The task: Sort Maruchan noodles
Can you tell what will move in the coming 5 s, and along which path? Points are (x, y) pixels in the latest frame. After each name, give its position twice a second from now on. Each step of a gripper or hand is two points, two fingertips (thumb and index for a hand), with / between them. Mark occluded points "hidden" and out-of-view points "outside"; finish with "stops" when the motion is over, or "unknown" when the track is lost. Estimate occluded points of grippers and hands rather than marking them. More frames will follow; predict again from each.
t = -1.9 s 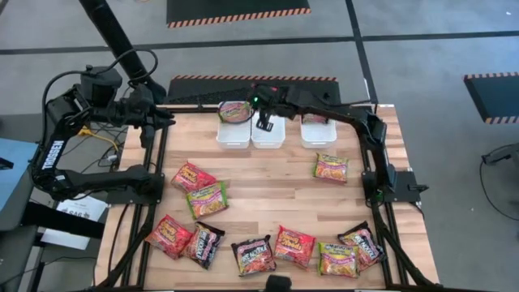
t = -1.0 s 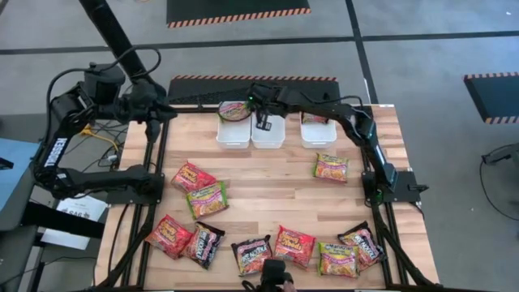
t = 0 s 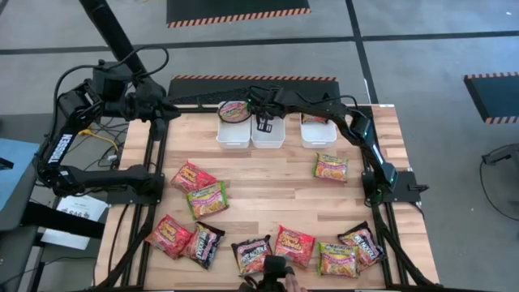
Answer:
robot's left gripper: (178, 109)/(180, 113) (178, 109)/(180, 113) (179, 111)/(181, 115) (179, 129)/(180, 133) (178, 152)/(178, 156) (172, 172)/(172, 177) (180, 190)/(183, 196) (195, 210)/(199, 214) (200, 224)/(204, 228) (201, 237)/(206, 242) (199, 245)/(204, 249)
robot's right gripper: (265, 110)/(266, 106) (265, 112)/(267, 104) (263, 111)/(266, 103) (262, 123)/(267, 116) (263, 138)/(268, 131) (263, 163)/(267, 155) (269, 187)/(272, 178) (275, 197)/(277, 188) (278, 203)/(279, 193) stops

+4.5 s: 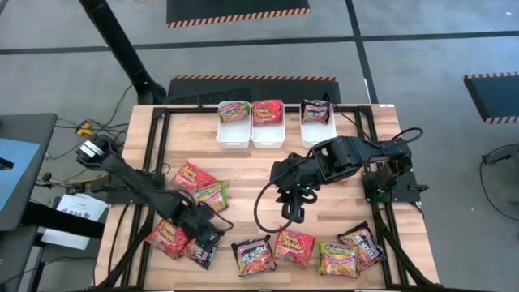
black noodle packet: (203, 245) (206, 251) (211, 249) (217, 241) (222, 237) (222, 236) (222, 236) (223, 236) (224, 237) (224, 234) (225, 228)
robot's left gripper: (201, 237)/(206, 242) (199, 245)/(204, 249) (202, 238)/(206, 241) (215, 238)/(215, 238) (222, 230)/(222, 230) (222, 234)/(222, 234) (220, 230)/(224, 233) (217, 226)/(223, 230) (219, 228)/(225, 232) (219, 232)/(225, 235) (223, 229)/(223, 229)

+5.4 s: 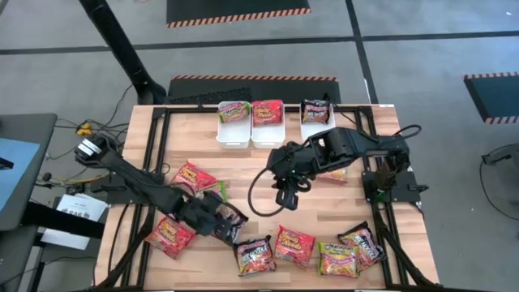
black noodle packet: (226, 223) (232, 204) (235, 193) (237, 188) (238, 186) (238, 186) (238, 186) (239, 187) stops
robot's left gripper: (226, 221)/(226, 221) (230, 198)/(230, 198) (232, 188)/(232, 188) (233, 184)/(233, 184) (234, 182)/(234, 182) (234, 181)/(234, 181) (234, 181)/(234, 181) (234, 181)/(234, 181) (234, 182)/(234, 182) (233, 180)/(233, 180) (229, 184)/(229, 184)
robot's right gripper: (273, 188)/(275, 179) (271, 176)/(274, 169) (275, 175)/(278, 167) (281, 180)/(284, 174) (294, 169)/(296, 166) (273, 174)/(275, 173) (267, 173)/(270, 170) (265, 175)/(272, 173) (266, 182)/(275, 181) (266, 183)/(274, 183) (261, 181)/(269, 181)

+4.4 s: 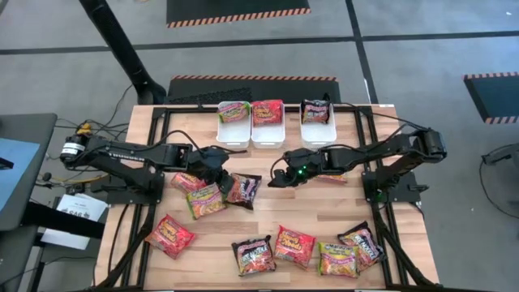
black noodle packet: (242, 191) (241, 191) (240, 191) (239, 191) (242, 190) (246, 189) (247, 188) (252, 183) (266, 160) (288, 129) (311, 100)
robot's left gripper: (234, 180)/(234, 180) (229, 182)/(229, 182) (228, 186)/(228, 186) (230, 192)/(230, 192) (237, 191)/(237, 191) (240, 192)/(240, 192) (240, 191)/(240, 191) (232, 183)/(232, 183) (231, 163)/(231, 163) (229, 151)/(229, 151) (230, 138)/(230, 138)
robot's right gripper: (267, 184)/(275, 184) (264, 180)/(272, 180) (254, 190)/(262, 192) (247, 192)/(255, 195) (248, 186)/(256, 189) (249, 184)/(254, 186) (251, 184)/(251, 184) (253, 181)/(253, 181) (265, 159)/(265, 159) (294, 114)/(294, 114) (314, 92)/(314, 92)

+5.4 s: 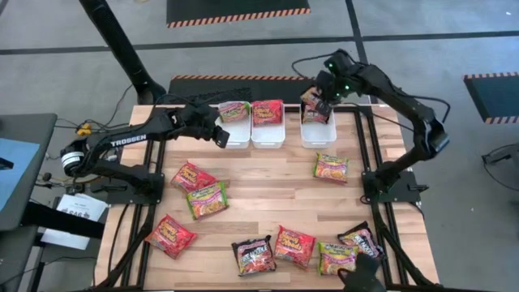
black noodle packet: (315, 103) (315, 113) (316, 114) (318, 114) (319, 117) (319, 119) (319, 120) (318, 122) stops
hand on the right: outside outside (355, 290)/(362, 283) (354, 290)/(361, 282) (350, 288)/(356, 277) (346, 286)/(353, 274) (347, 285)/(354, 271) (348, 285)/(357, 273) (349, 286)/(359, 276) outside outside
robot's right gripper: (318, 97)/(318, 97) (315, 114)/(315, 114) (320, 119)/(320, 119) (322, 110)/(322, 109) (322, 115)/(322, 115) (318, 115)/(317, 112) (320, 115)/(320, 106) (316, 108)/(317, 98) (315, 99)/(317, 89) (309, 130)/(312, 123) (312, 139)/(315, 133)

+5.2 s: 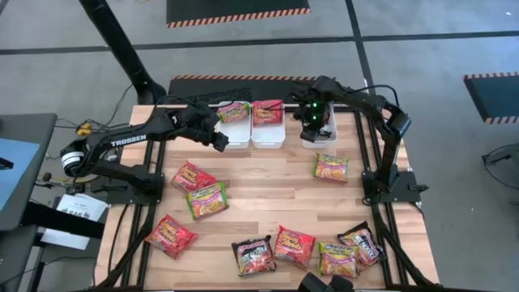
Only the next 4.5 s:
robot's left gripper: (225, 140)/(229, 142) (225, 139)/(228, 140) (225, 139)/(228, 140) (225, 140)/(229, 142) (229, 164)/(231, 166) (208, 199)/(209, 203) (187, 222)/(188, 227) (157, 229)/(158, 234) (151, 228)/(152, 236) (172, 229)/(173, 238)
robot's right gripper: (312, 140)/(315, 134) (314, 128)/(318, 122) (313, 122)/(317, 116) (312, 122)/(316, 116) (305, 133)/(309, 126) (303, 152)/(307, 145) (302, 171)/(307, 164) (297, 190)/(301, 182) (295, 194)/(298, 185) (294, 195)/(298, 187)

